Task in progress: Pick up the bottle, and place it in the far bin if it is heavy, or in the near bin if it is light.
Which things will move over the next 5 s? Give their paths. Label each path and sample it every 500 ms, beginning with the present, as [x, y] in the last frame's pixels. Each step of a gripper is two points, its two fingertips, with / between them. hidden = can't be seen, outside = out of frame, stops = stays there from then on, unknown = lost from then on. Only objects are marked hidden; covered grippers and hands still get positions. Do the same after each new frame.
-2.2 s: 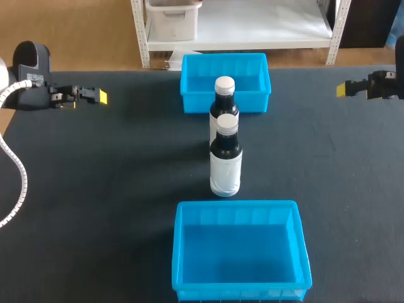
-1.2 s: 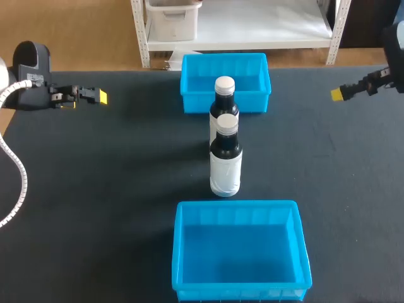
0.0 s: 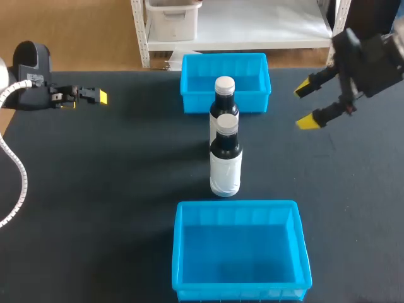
dark bottle with white label and cap: [226, 157] [226, 157] [226, 157] [226, 156] [227, 156] [227, 155] [239, 150] [259, 140] [279, 131] [267, 148] [234, 182]
robot's right gripper: [298, 125]/[296, 96] [263, 148]/[259, 116] [241, 153]/[237, 124] [228, 155]/[225, 126] [222, 155]/[219, 127] [220, 148]/[218, 132] [229, 138]/[229, 125] [273, 119]/[275, 106] [289, 111]/[287, 96] [262, 139]/[252, 122] [233, 177]/[218, 160]

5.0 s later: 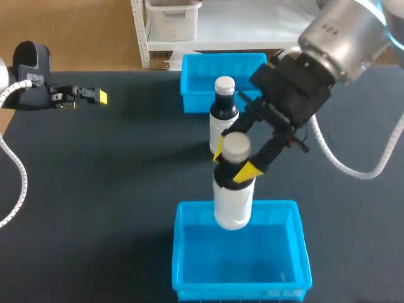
dark bottle with white label and cap: [234, 182] [215, 210] [208, 223] [212, 225] stops
robot's right gripper: [233, 177]/[218, 160] [215, 206]/[198, 191] [207, 220]/[190, 206] [212, 224]/[189, 208] [236, 212]/[202, 186] [288, 149]/[270, 123] [277, 108]/[275, 84] [250, 105]/[247, 83] [233, 111]/[229, 90] [221, 113]/[218, 92] [219, 108]/[218, 97]

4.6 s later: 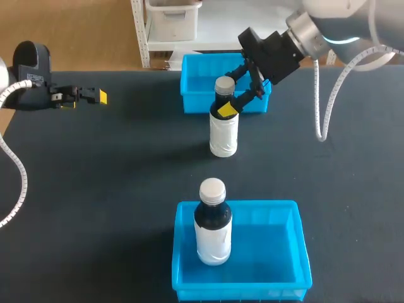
dark bottle with white label and cap: [224, 118] [225, 119] [255, 108] [287, 101] [318, 97] [313, 115] [297, 153] [281, 180] [275, 205] [271, 214] [270, 219]
robot's right gripper: [221, 113]/[217, 92] [219, 107]/[218, 97] [241, 95]/[241, 86] [287, 83]/[287, 73] [319, 79]/[317, 67] [320, 103]/[310, 87] [306, 145]/[287, 130] [293, 175]/[270, 161] [285, 201]/[262, 189] [280, 210]/[257, 200] [280, 215]/[257, 206]

